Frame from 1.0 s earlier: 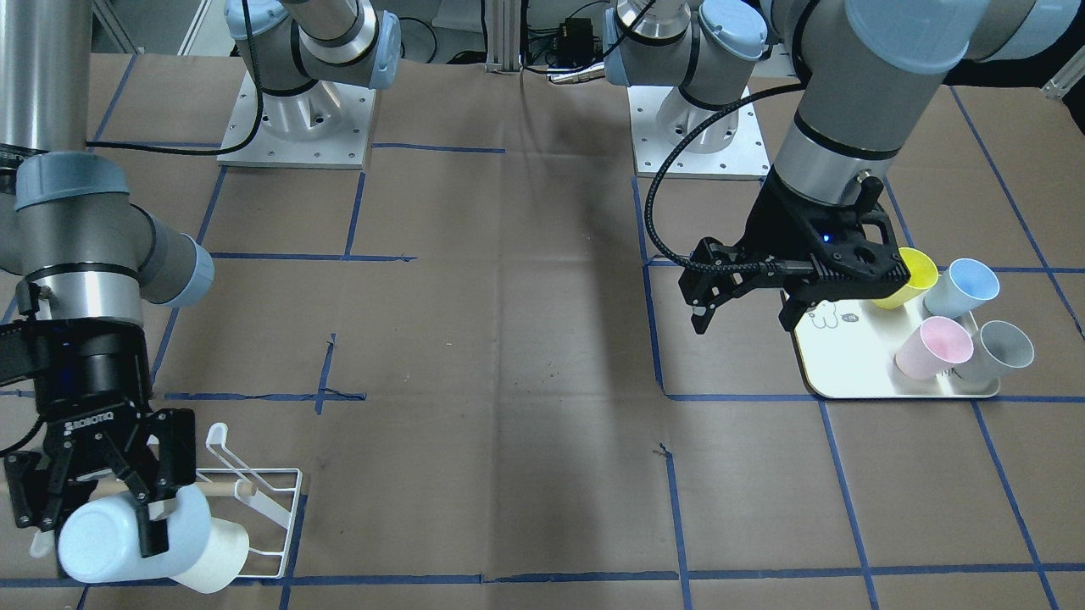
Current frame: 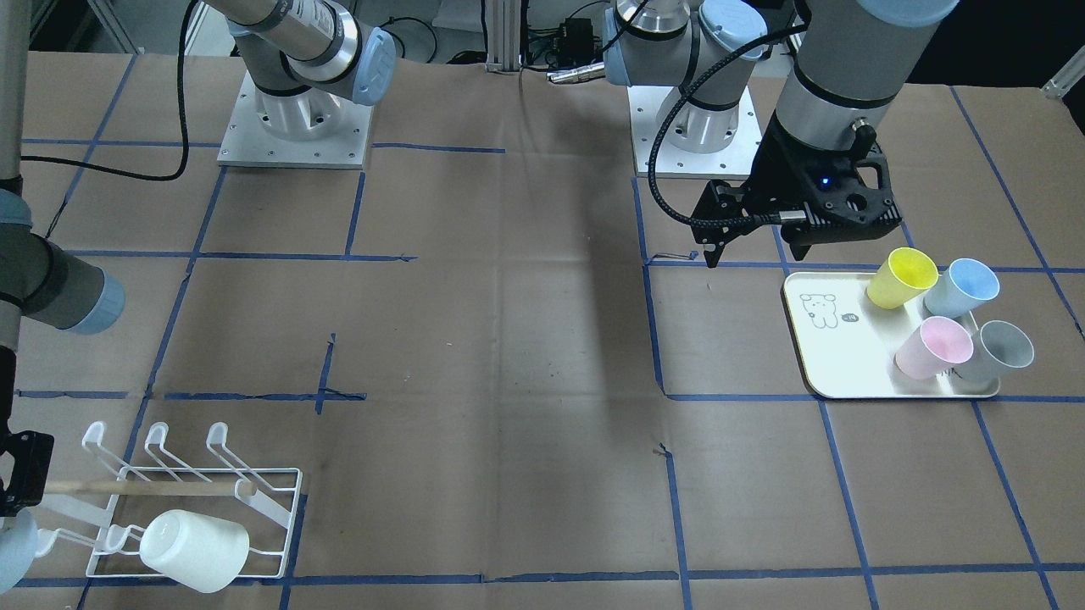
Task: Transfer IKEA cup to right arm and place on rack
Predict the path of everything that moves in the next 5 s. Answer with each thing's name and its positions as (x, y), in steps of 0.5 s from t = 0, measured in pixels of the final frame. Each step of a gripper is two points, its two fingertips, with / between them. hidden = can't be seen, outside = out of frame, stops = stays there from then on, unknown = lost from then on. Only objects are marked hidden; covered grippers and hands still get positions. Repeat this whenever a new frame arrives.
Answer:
light blue cup: (0, 552) (10, 552) (21, 552) (29, 548) (39, 545) (62, 548) stops
robot's right gripper: outside outside (12, 576)/outside (29, 565)/outside (30, 563)/outside (41, 551)/outside (25, 551)/outside (37, 502)/outside (144, 418)/(73, 436) (304, 327)/(239, 348) (348, 251)/(275, 267)

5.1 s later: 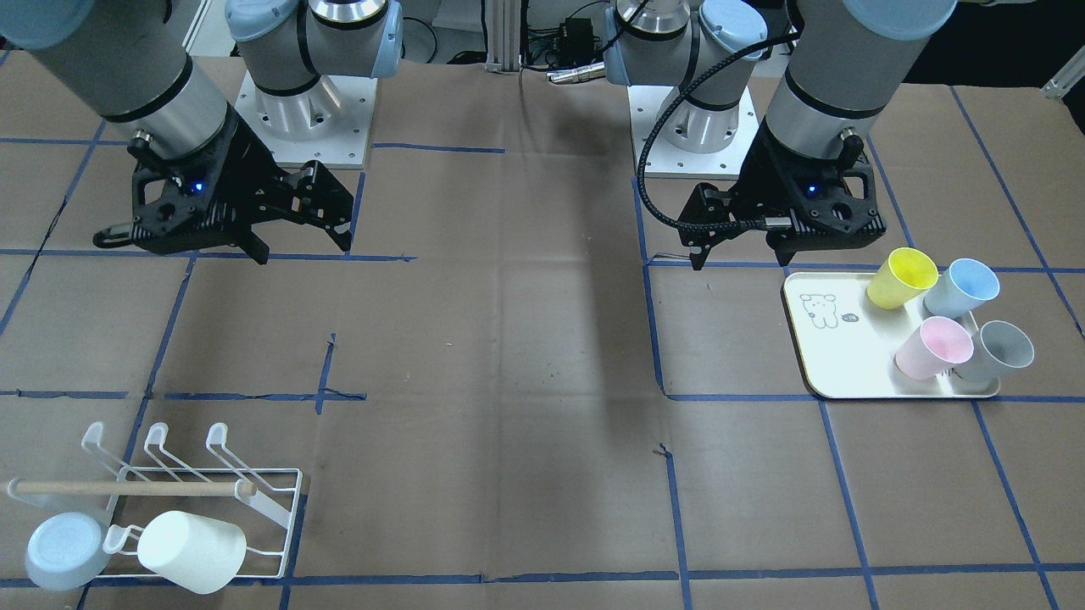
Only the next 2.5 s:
robot's right gripper: (347, 247)/(272, 260) (317, 197)/(235, 195) (317, 190)/(236, 186) stops

